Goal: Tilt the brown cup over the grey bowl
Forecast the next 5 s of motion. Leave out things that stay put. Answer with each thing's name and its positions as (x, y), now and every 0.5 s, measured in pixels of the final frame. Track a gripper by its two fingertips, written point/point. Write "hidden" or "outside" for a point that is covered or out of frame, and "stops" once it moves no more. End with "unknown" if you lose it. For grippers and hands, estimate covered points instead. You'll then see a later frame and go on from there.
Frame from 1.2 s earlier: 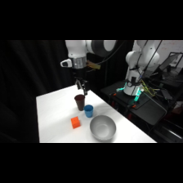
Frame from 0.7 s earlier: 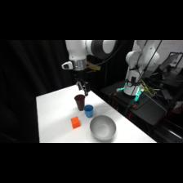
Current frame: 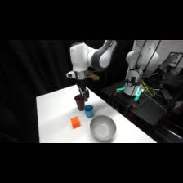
brown cup: (80, 102) (80, 102) (80, 102) (77, 99) (75, 94) (89, 102) (107, 114) (112, 116) (116, 113) (113, 114) (99, 109)
gripper: (81, 95)/(86, 101) (81, 98)/(85, 105) (82, 103)/(83, 104) (77, 99)/(77, 100) (75, 91)/(75, 91) (87, 100)/(88, 101) (113, 111)/(114, 111) (112, 108)/(113, 108) (114, 102)/(115, 101) (114, 108)/(115, 108) (102, 104)/(102, 105)

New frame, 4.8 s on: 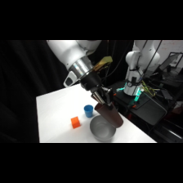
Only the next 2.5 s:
brown cup: (109, 114) (85, 102) (71, 95) (70, 97) (72, 100) (73, 101)
gripper: (111, 108)/(112, 108) (85, 98)/(85, 99) (69, 92)/(69, 92) (69, 98)/(69, 99) (71, 101)/(71, 101) (72, 99)/(71, 103)

